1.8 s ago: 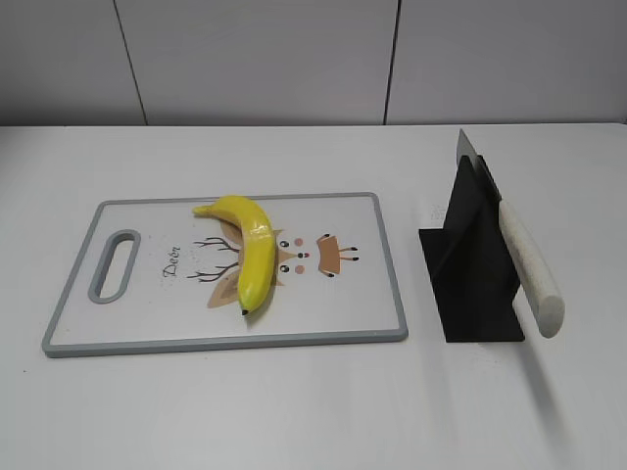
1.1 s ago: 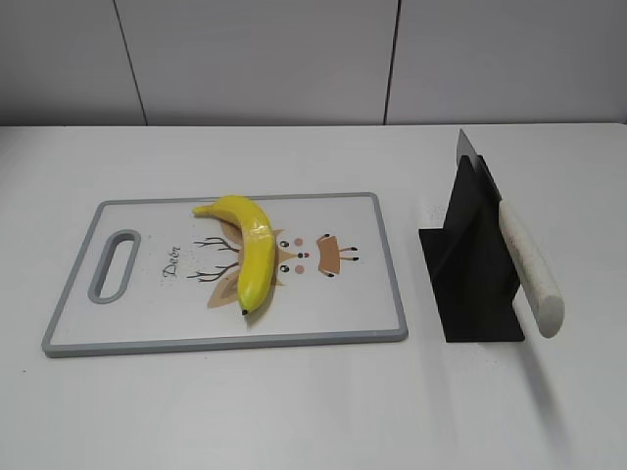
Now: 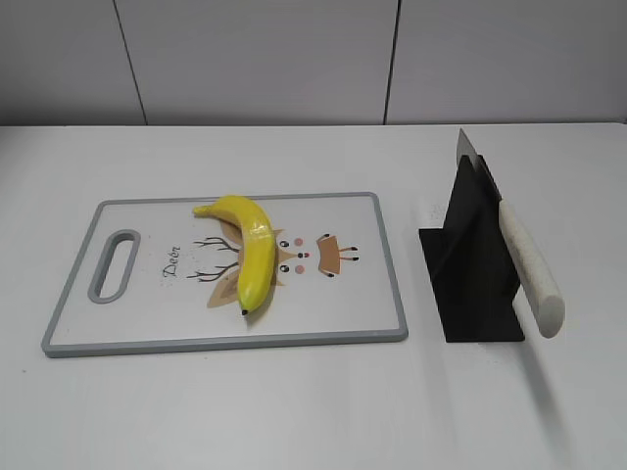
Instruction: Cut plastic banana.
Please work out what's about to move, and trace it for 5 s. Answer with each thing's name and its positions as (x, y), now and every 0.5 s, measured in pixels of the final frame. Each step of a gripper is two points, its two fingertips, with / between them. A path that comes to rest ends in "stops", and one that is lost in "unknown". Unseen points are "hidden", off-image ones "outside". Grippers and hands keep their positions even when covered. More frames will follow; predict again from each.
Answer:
white-handled knife: (508, 228) (508, 228) (508, 228) (508, 228) (510, 227) (525, 207) (537, 157) (504, 90) (410, 105) (353, 116) (309, 126)
robot's left gripper: outside outside outside outside outside outside outside outside outside (3, 50)/(43, 103) (164, 85)/(175, 137)
robot's right gripper: outside outside (625, 278)/outside (513, 244)/(577, 244) (499, 305)/(527, 305) (518, 289)/(539, 290) (550, 207)/(572, 208) (532, 127)/(548, 119) (439, 121)/(447, 110) (391, 126)/(393, 115) (351, 137)/(351, 126)

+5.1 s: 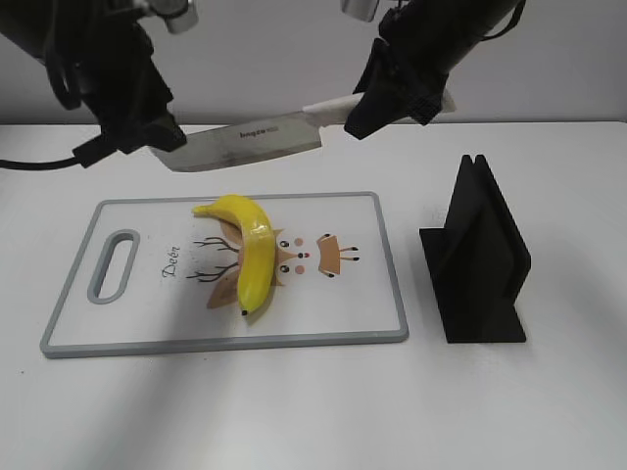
white-handled knife: (299, 128) (293, 152) (288, 158) (293, 187) (304, 221) (306, 207) (312, 164) (327, 159) (349, 119) (409, 101) (468, 83)
robot's left gripper: (173, 102)/(180, 153) (185, 144)/(187, 171) (186, 165)/(186, 167) (199, 218)/(199, 218) (209, 232)/(209, 232) (208, 216)/(208, 216) (200, 174)/(200, 174) (184, 120)/(192, 173) (71, 69)/(117, 109) outside/(22, 110) outside
robot's right gripper: (348, 134)/(348, 123) (338, 155)/(337, 144) (331, 147)/(330, 135) (343, 213)/(343, 204) (359, 252)/(359, 242) (363, 227)/(363, 216) (365, 181)/(365, 170) (372, 178)/(373, 168) (382, 128)/(388, 120) (394, 105)/(407, 103) (452, 93)/(468, 93)

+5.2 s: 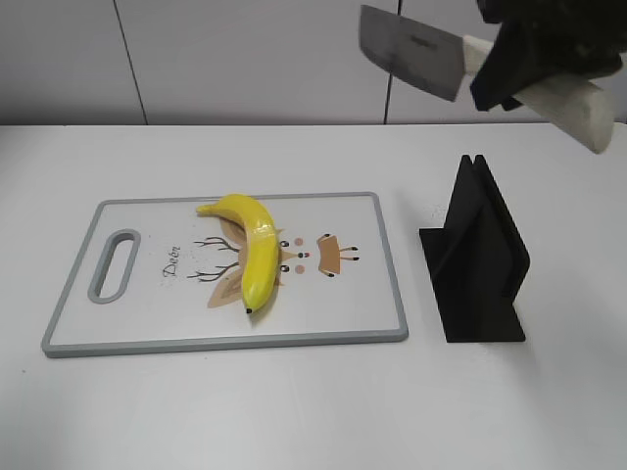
white-handled knife: (487, 77) (527, 130) (543, 150) (538, 163) (530, 176) (534, 168) (534, 177) (527, 211) (521, 235) (517, 246) (517, 246)
robot's right gripper: (482, 99)/(501, 100) (537, 165)/(558, 167) (535, 177)/(555, 178) (533, 186)/(553, 187) (517, 211)/(537, 211) (531, 182)/(551, 183) (524, 204)/(544, 205) (516, 249)/(535, 251) (492, 250)/(556, 253) (544, 207)/(618, 195) outside

